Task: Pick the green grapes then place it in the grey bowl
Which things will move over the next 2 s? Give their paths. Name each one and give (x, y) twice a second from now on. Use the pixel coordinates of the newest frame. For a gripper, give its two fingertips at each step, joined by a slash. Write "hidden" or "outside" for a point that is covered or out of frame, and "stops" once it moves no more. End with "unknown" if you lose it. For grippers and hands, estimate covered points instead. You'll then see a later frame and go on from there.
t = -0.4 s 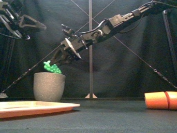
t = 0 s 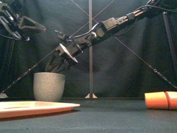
left gripper: (45, 28)/(44, 31) (45, 29)/(44, 31) (45, 30)/(44, 32) (45, 31)/(44, 33) (45, 32)/(45, 34)
right gripper: (45, 71)/(50, 74) (56, 56)/(61, 60) (77, 38)/(79, 44) (86, 34)/(87, 40) (95, 29)/(95, 37)

